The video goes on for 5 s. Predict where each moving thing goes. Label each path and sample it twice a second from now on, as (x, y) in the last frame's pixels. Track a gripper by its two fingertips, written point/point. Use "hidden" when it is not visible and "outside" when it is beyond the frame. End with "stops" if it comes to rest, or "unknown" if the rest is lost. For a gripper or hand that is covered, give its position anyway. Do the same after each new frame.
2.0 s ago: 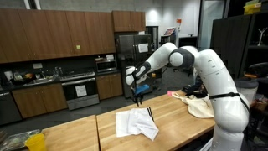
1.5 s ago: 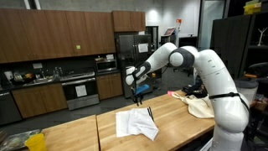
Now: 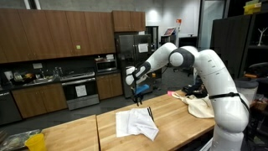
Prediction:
gripper: (141, 104)/(138, 106) (141, 104)/(138, 106) (141, 104)/(138, 106) (141, 104)/(138, 106) (141, 104)/(138, 106) (141, 103)/(137, 105) (143, 95)/(135, 96) (142, 97)/(134, 98) (137, 108)/(130, 109) (135, 112)/(128, 113) (135, 111)/(128, 112)

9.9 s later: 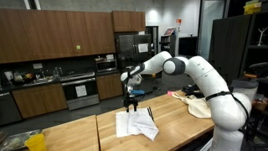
gripper: (135, 111)/(128, 112) (135, 111)/(128, 112) (135, 111)/(128, 112) (135, 111)/(128, 112) (135, 111)/(128, 112) (134, 109)/(126, 109) (134, 108)/(126, 108) (142, 108)/(134, 110) stops

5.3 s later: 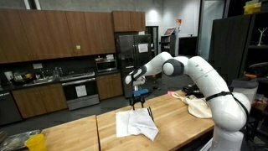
gripper: (143, 108)/(134, 110) (143, 108)/(134, 110) (143, 108)/(134, 110) (143, 108)/(134, 110) (143, 108)/(134, 110) (138, 107)/(130, 110) (135, 110)/(127, 113) stops

